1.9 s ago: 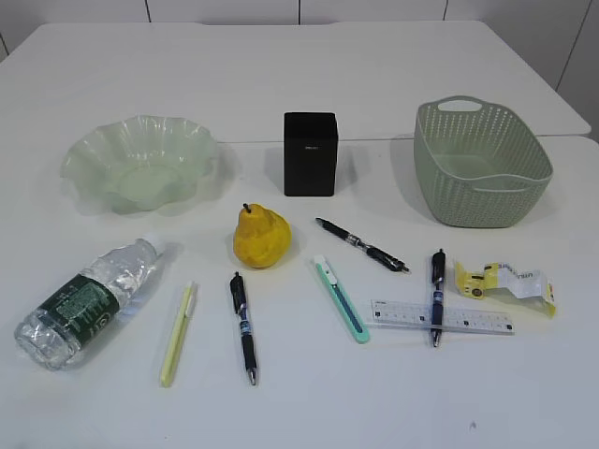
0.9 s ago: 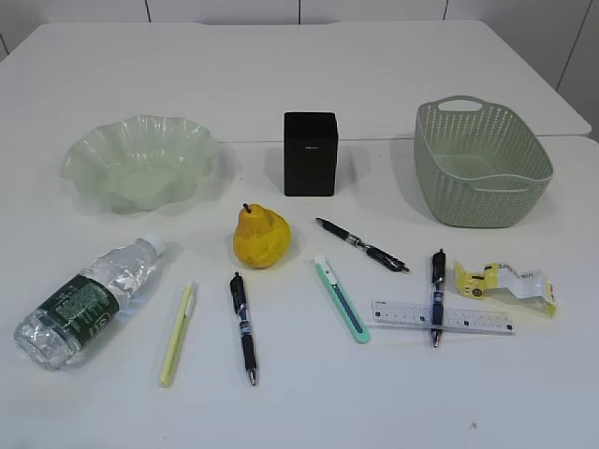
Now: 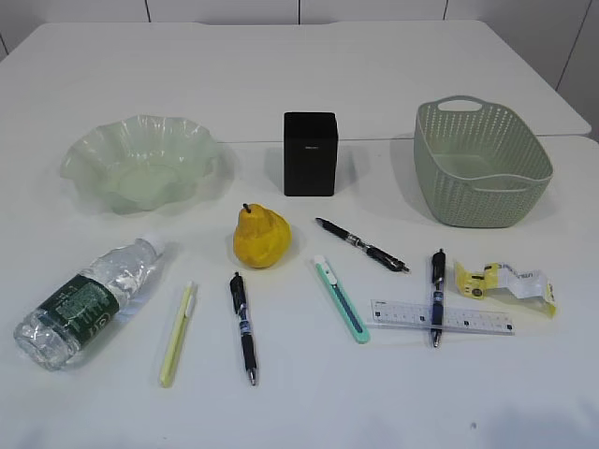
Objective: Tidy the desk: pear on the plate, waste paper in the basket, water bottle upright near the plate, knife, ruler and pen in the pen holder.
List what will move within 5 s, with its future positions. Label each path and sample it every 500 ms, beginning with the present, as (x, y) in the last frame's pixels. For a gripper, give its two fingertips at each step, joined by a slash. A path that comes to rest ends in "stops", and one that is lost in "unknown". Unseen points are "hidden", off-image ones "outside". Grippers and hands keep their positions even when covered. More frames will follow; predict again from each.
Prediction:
robot's left gripper: outside outside outside outside outside outside outside (99, 140)/(149, 152) (207, 165)/(250, 180) (225, 192)/(265, 207) (232, 211)/(271, 226)
robot's right gripper: outside outside outside outside outside outside (585, 253)/outside (573, 256)/outside stops

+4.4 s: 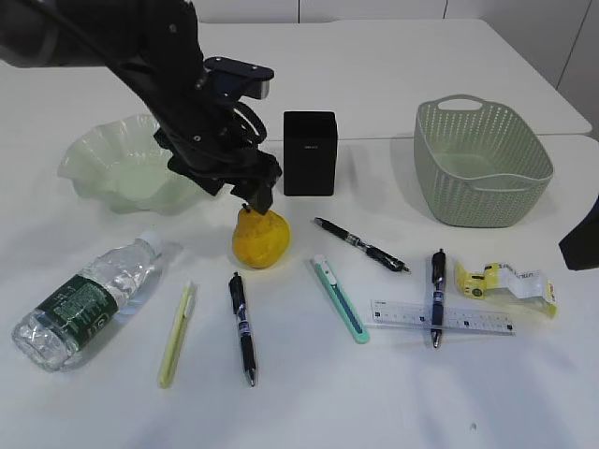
yellow pear: (261, 237) (261, 237) (261, 237) (261, 236) (261, 234) (252, 208) (224, 161) (166, 121) (140, 128) (140, 155) (140, 167)
robot's left gripper: (223, 190)/(263, 204) (232, 209)/(270, 224) (237, 216)/(271, 228) (246, 218)/(267, 225) (247, 218)/(266, 225) (243, 197)/(262, 204) (212, 149)/(232, 156) (136, 95)/(157, 100) (128, 111)/(148, 115) (122, 141)/(142, 145) (123, 152)/(146, 156)
robot's right gripper: (573, 258)/outside (574, 260)/outside (574, 260)/outside (574, 261)/outside (574, 261)/outside (575, 262)/outside (574, 262)/outside (576, 267)/outside (577, 269)/outside stops

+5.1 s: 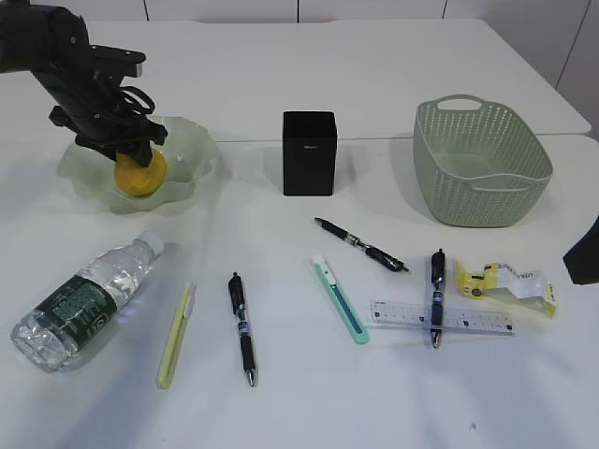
robot's left gripper: (122, 153)/(146, 157) (114, 150)/(149, 156) (87, 102)/(126, 108) (24, 67)/(66, 75) outside outside outside outside stops
robot's right gripper: (578, 272)/outside (579, 276)/outside (580, 276)/outside (581, 280)/outside (586, 291)/outside (585, 286)/outside (532, 243)/(571, 215) (520, 295)/(539, 261) (505, 282)/(518, 246) (499, 293)/(508, 258) (494, 302)/(503, 268)

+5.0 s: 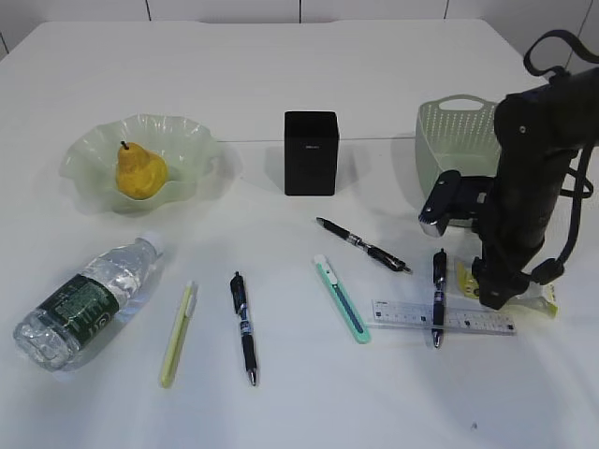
yellow and white waste paper: (505, 284) (503, 282) (502, 273) (506, 210) (500, 149) (498, 118) (485, 155) (475, 180) stops
robot's right gripper: (494, 301)/(503, 267) (495, 297)/(501, 274) (494, 289)/(500, 269) (495, 222)/(503, 202) (474, 137)/(489, 119) (489, 124)/(510, 113) (463, 130)/(498, 119) (461, 133)/(499, 128) (503, 54)/(550, 57) (557, 100)/outside (502, 212)/(553, 203)

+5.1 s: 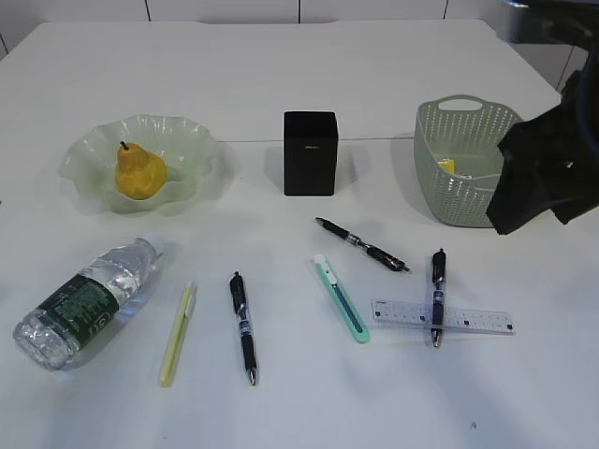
clear water bottle with green label: (87, 302) (87, 302) (87, 302) (87, 302) (87, 302) (87, 302) (87, 302) (88, 303) (91, 301) (91, 276) (74, 265)
robot's left gripper: outside outside/(5, 155) (16, 164)/(69, 176) (52, 202)/(100, 215) (93, 239)/(134, 258) (94, 261)/(136, 282) (101, 275)/(138, 294) (106, 278)/(132, 291) (106, 275)/(132, 288) (110, 245)/(137, 256) (86, 233)/(116, 246)
robot's right gripper: (501, 221)/(552, 211) (501, 235)/(552, 225) (506, 231)/(556, 220) (502, 224)/(552, 213) (498, 229)/(547, 217) (498, 230)/(547, 217) (498, 230)/(547, 218) (501, 234)/(550, 221) (502, 235)/(550, 222) (506, 240)/(554, 227) (506, 240)/(554, 227)

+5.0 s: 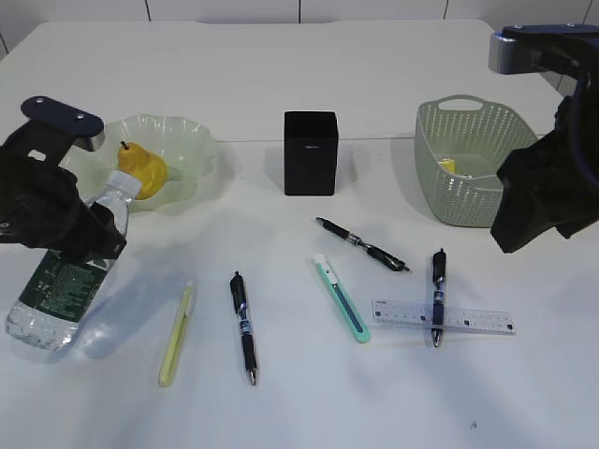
clear water bottle with green label: (73, 265) (66, 232) (84, 213) (120, 206) (156, 199) (164, 197) (169, 196) stops
robot's left gripper: (85, 231)/(115, 244) (66, 215)/(100, 226) (60, 149)/(96, 154) (96, 161)/(129, 170) (151, 172)/(179, 182) (160, 178)/(185, 185) (167, 182)/(191, 189) (159, 178)/(192, 188) (151, 160)/(190, 172) (133, 103)/(176, 116) (52, 35)/(102, 45)

